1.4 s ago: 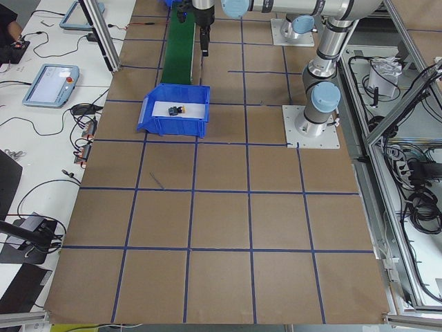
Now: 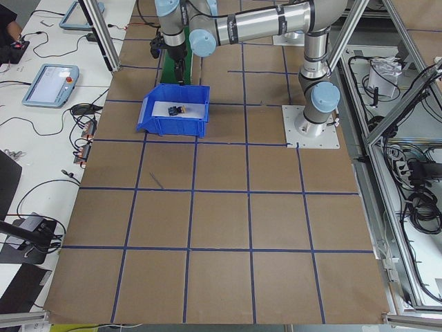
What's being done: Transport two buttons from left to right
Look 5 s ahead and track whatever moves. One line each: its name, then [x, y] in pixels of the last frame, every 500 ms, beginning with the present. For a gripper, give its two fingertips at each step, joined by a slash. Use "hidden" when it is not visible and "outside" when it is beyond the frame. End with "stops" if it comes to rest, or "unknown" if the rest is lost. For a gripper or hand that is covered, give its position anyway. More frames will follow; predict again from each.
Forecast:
yellow push button: [177, 110] [177, 110] [177, 110] [177, 106] [176, 92] [177, 76] [180, 63] [179, 69] stops
robot's left gripper: [183, 85]/[184, 71] [171, 106]/[172, 93] [173, 114]/[173, 104] [175, 117]/[175, 108] [170, 111]/[171, 105] [173, 74]/[174, 68] [176, 68]/[177, 62] [176, 75]/[177, 70] [172, 77]/[174, 70] [171, 71]/[173, 58] [171, 90]/[175, 76]

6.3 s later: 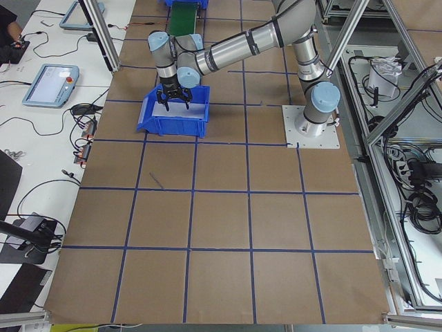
red push button: hidden hidden hidden hidden [172, 113] [175, 90] [177, 67] [177, 69] [176, 72] stops
robot's left gripper: [170, 111]/[188, 109] [166, 119]/[183, 119] [167, 121]/[184, 121] [168, 125]/[182, 125] [167, 111]/[182, 112] [173, 78]/[189, 79] [171, 63]/[186, 66] [168, 68]/[181, 71] [168, 70]/[183, 73] [168, 67]/[185, 69] [180, 56]/[199, 53]

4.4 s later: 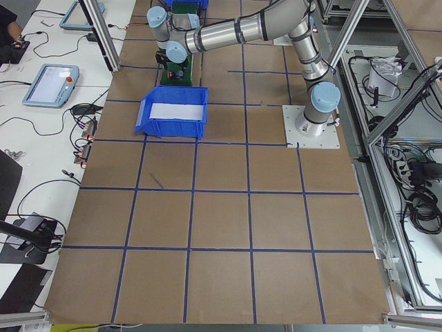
yellow push button: hidden hidden [181, 50] [181, 48] [181, 47] [181, 46] [181, 44] [181, 43] [182, 41] stops
red push button: [175, 75] [176, 73] [176, 72] [176, 70] [176, 69] [177, 67] [177, 66] [177, 64] [177, 63] stops
robot's left gripper: [168, 69]/[184, 71] [176, 57]/[195, 55] [192, 58]/[210, 51] [201, 59]/[208, 46] [208, 59]/[210, 45] stops

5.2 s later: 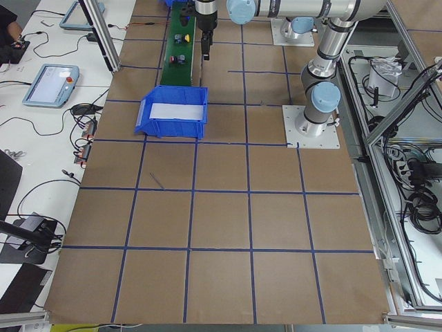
yellow push button: [182, 38] [182, 37] [182, 36] [183, 34] [183, 33] [183, 31] [183, 30] [183, 29] [183, 27] stops
red push button: [178, 59] [178, 58] [178, 56] [178, 55] [178, 53] [178, 52] [178, 50] [178, 48] [179, 47] stops
robot's right gripper: outside outside outside outside outside outside outside [183, 19]/[185, 11] [177, 24]/[179, 15] [178, 29]/[180, 21] [180, 27]/[181, 23]

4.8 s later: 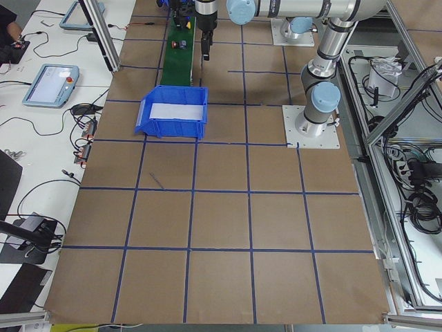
red push button: [179, 44] [179, 43] [180, 41] [180, 40] [180, 39] [180, 37] [180, 36] [180, 34] [180, 33] stops
robot's right gripper: [180, 29]/[181, 24] [177, 15]/[178, 12] outside outside outside outside outside [181, 10]/[181, 2] [180, 22]/[181, 13] [183, 29]/[183, 20] [185, 33]/[185, 24]

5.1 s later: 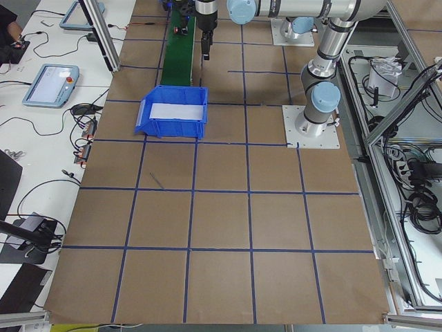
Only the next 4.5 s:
robot's right gripper: [185, 33]/[185, 24] [183, 29]/[183, 25] [179, 2]/outside outside outside outside outside outside outside outside

